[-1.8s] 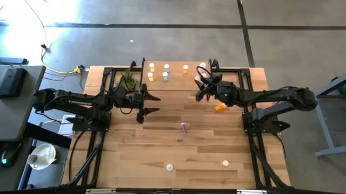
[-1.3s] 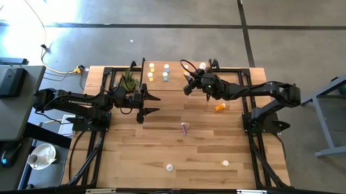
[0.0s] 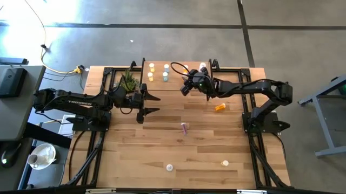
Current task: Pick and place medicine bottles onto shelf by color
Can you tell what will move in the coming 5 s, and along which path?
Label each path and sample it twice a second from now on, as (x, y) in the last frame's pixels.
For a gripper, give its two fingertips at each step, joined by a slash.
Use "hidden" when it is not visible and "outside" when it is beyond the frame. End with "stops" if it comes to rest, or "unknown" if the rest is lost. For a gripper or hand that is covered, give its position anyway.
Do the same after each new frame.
robot's left gripper: (161, 100)/(160, 109) (161, 100)/(160, 109) (160, 101)/(160, 109) (160, 101)/(160, 109) (160, 116)/(157, 123) (160, 134)/(157, 141) (160, 149)/(157, 157) (167, 157)/(163, 165) (169, 163)/(166, 170) (172, 165)/(169, 173) (174, 167)/(171, 174)
robot's right gripper: (182, 78)/(186, 74) (183, 77)/(187, 73) (181, 97)/(185, 93) (187, 121)/(189, 117) (189, 129)/(191, 123) stops

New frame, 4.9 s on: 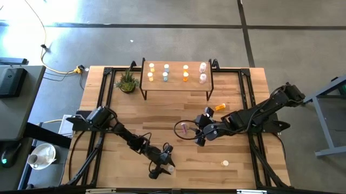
white medicine bottle: (171, 169) (173, 159) (175, 149) (177, 140) (177, 139) (177, 139) (177, 138) (177, 138) (179, 135) (189, 114) (205, 83)
robot's left gripper: (174, 167)/(171, 175) (173, 169)/(171, 173) (177, 156)/(175, 161) (180, 137)/(180, 143) (180, 136)/(180, 142) (181, 136)/(181, 141) (182, 135)/(182, 141) (182, 135)/(182, 141) (181, 135)/(181, 144) (174, 130)/(173, 140) (169, 126)/(169, 136)
robot's right gripper: (190, 128)/(192, 122) (190, 129)/(192, 123) (188, 135)/(189, 128) (185, 139)/(184, 131) (181, 140)/(180, 133) (178, 143)/(177, 136) (178, 142)/(177, 135) (177, 141)/(177, 136) (178, 139)/(178, 135) (183, 118)/(185, 113) (205, 80)/(208, 76)

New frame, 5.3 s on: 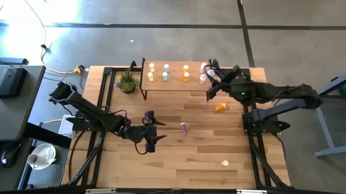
white medicine bottle: (210, 74) (206, 83) stops
robot's left gripper: (166, 125)/(167, 135) (162, 126)/(163, 136) (162, 126)/(163, 136) (162, 126)/(163, 136) (162, 126)/(163, 136) (162, 126)/(163, 136) (162, 126)/(163, 136) (162, 126)/(163, 136) (162, 126)/(163, 136) (162, 126)/(163, 136) (158, 133)/(158, 143)
robot's right gripper: (207, 74)/(211, 71) (202, 83)/(205, 80) (199, 85)/(202, 82) (199, 83)/(202, 80) (201, 85)/(204, 82) (201, 85)/(205, 82) (201, 85)/(206, 81) (201, 83)/(205, 79) (201, 85)/(205, 81) (203, 108)/(206, 103) (195, 122)/(197, 117)

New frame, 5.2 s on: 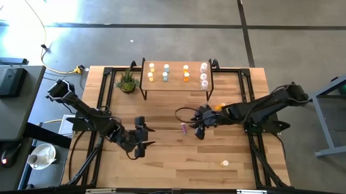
purple pill bottle with white cap: (184, 128) hidden hidden hidden hidden hidden (174, 131) (170, 133) (164, 137) (160, 138) (157, 137)
robot's left gripper: (155, 132)/(155, 142) (153, 129)/(154, 138) (154, 130)/(154, 139) (154, 130)/(154, 140) (154, 130)/(154, 140) (154, 130)/(154, 140) (160, 132)/(159, 141) stops
robot's right gripper: (189, 125)/(191, 120) (184, 126)/(187, 122) (185, 128)/(189, 125) (184, 131)/(188, 127) (186, 132)/(188, 129) (183, 131)/(185, 129) (178, 135)/(178, 132) (170, 137)/(170, 133) (165, 141)/(164, 137) (159, 141)/(158, 137) (158, 140)/(158, 136)

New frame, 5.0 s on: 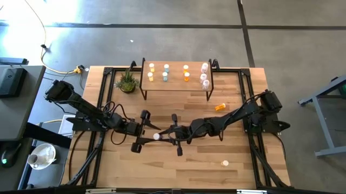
purple pill bottle with white cap: (157, 137) (157, 135) (157, 134) (160, 127) (161, 120) (161, 116) (162, 116) (163, 118) stops
robot's left gripper: (161, 130)/(159, 140) (160, 132)/(159, 137) (161, 132)/(160, 136) (162, 126)/(162, 130) (162, 118)/(163, 122) (162, 110)/(163, 114) (165, 118)/(165, 122) stops
robot's right gripper: (158, 140)/(158, 136) (158, 137)/(157, 134) (158, 138)/(157, 132) (165, 130)/(166, 122) (169, 118)/(170, 110) (167, 106)/(169, 98) (168, 122)/(167, 114) (163, 125)/(162, 118) (163, 123)/(162, 115) (163, 124)/(162, 116) (163, 123)/(163, 118)

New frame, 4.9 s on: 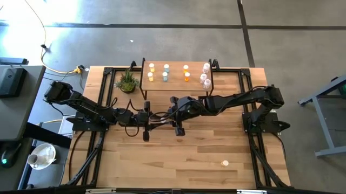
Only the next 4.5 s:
purple pill bottle with white cap: (163, 120) (163, 120) (163, 120) (165, 114) (165, 95) (165, 72) (164, 67) (164, 77) (166, 85) (170, 88)
robot's left gripper: (165, 120)/(165, 124) (165, 120)/(165, 124) (165, 119)/(165, 125) (163, 115)/(164, 124) (157, 110)/(157, 120) (151, 107)/(151, 116) stops
robot's right gripper: (163, 123)/(162, 118) (163, 123)/(163, 118) (164, 122)/(163, 118) (165, 116)/(164, 112) (166, 98)/(166, 93) (167, 69)/(169, 65) (163, 69)/(165, 65) (162, 78)/(164, 75) (163, 84)/(164, 81) (169, 88)/(170, 84)

